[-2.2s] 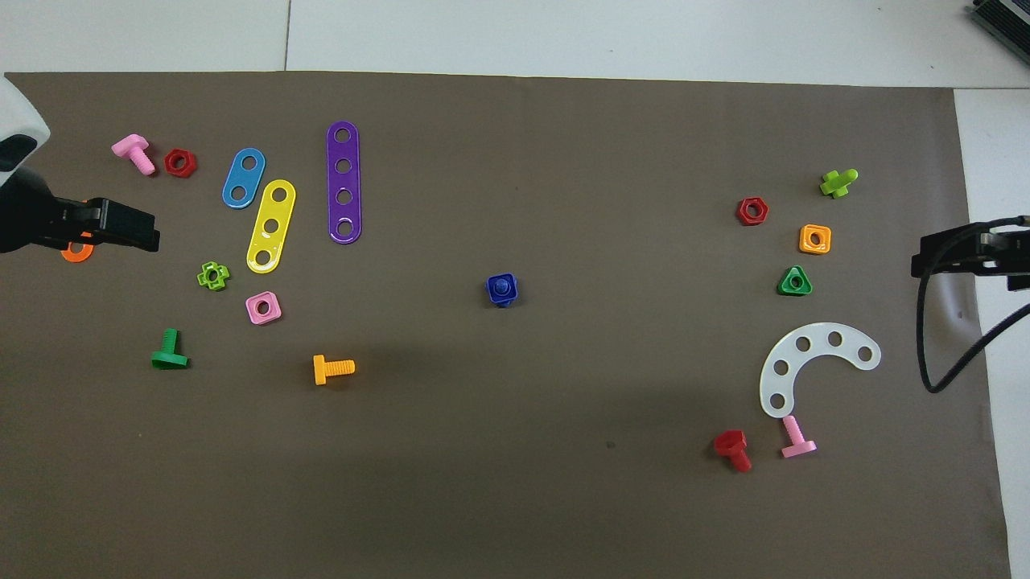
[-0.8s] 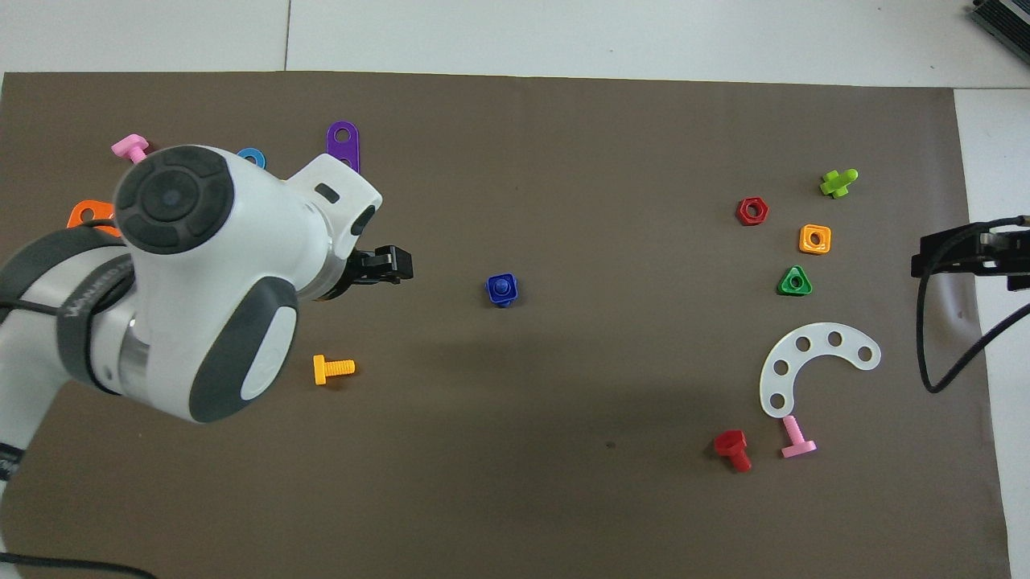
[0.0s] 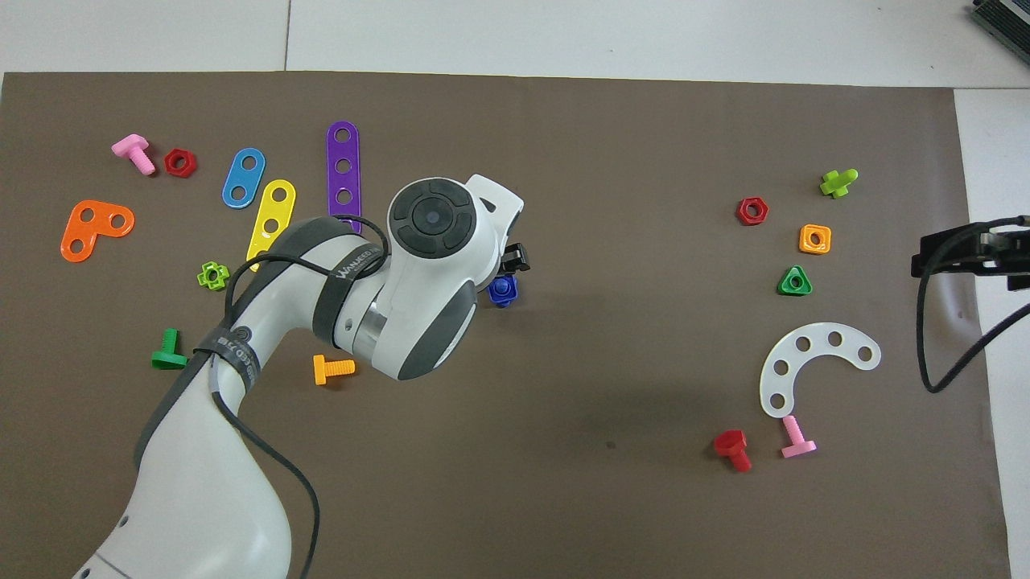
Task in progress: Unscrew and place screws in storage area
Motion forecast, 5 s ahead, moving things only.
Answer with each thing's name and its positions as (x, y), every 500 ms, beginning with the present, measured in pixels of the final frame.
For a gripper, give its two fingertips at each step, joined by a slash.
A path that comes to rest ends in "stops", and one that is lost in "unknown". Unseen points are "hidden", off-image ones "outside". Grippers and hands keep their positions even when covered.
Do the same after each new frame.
blue square nut: (502, 288) (502, 288) hidden hidden hidden hidden hidden hidden hidden hidden (443, 247)
robot's left gripper: (505, 273)/(446, 287) (515, 266)/(460, 279) (525, 282)/(473, 291) (521, 281)/(476, 289) (519, 281)/(477, 288) (517, 283)/(479, 289) (515, 283)/(480, 289) (512, 283)/(483, 288) (509, 282)/(481, 287) (505, 272)/(475, 278) (453, 236)/(422, 241)

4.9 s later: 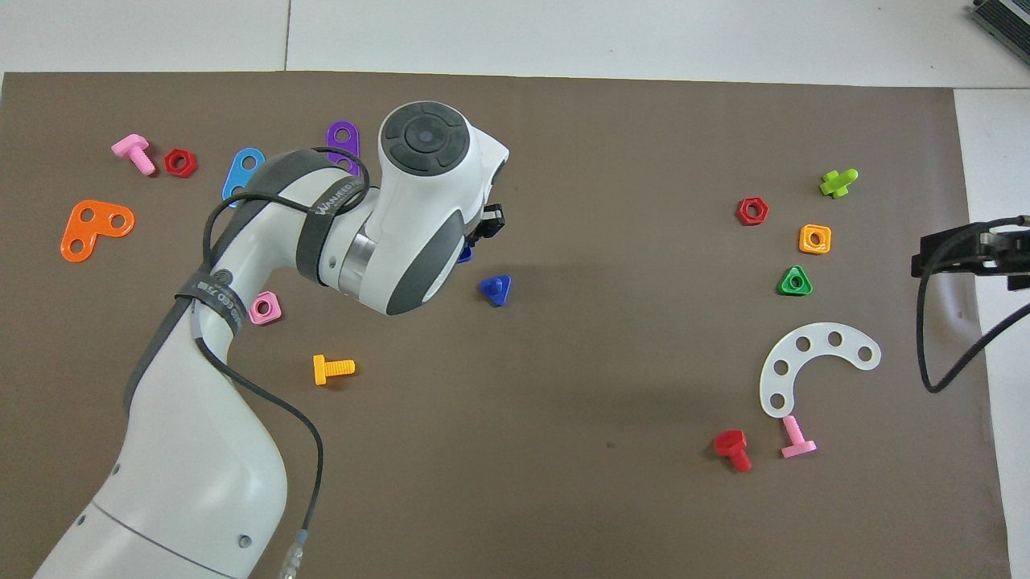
blue square nut: (459, 249) (380, 240) (330, 262) (332, 267) (335, 271) stops
blue triangle-head screw: (496, 289) (496, 289) (496, 289) (496, 289) (496, 289) (496, 289) hidden hidden hidden hidden (624, 217)
robot's left gripper: (469, 242)/(438, 249) (369, 242)/(337, 242) (349, 275)/(317, 270) (318, 257)/(259, 250) (217, 246)/(144, 239) (126, 253)/(47, 244) (153, 255)/(72, 247) (150, 251)/(69, 244) (147, 254)/(66, 248) stops
robot's right gripper: (1007, 281)/(917, 269) (1007, 281)/(917, 269) (1006, 287)/(916, 275) (1000, 275)/(910, 263) (830, 248)/(748, 246) (580, 257)/(516, 253) (523, 286)/(467, 287) (513, 291)/(481, 292) (509, 292)/(487, 293) (507, 284)/(496, 284) (611, 219)/(597, 217)

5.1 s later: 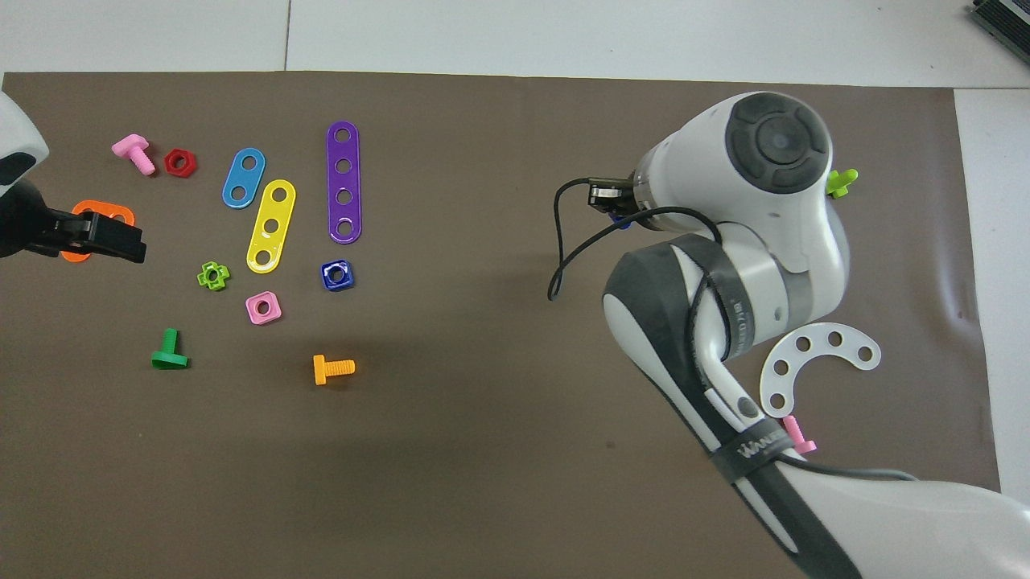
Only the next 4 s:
blue triangle-head screw: (624, 217) (699, 219) (751, 270) (742, 269) stops
robot's right gripper: (628, 215)/(615, 213) (744, 231)/(731, 230) (756, 269)/(745, 269) (759, 275)/(732, 274) (805, 234)/(745, 231) (935, 259)/(860, 247) (1020, 294)/(930, 281) (1022, 290)/(930, 281) (1012, 288)/(920, 282)

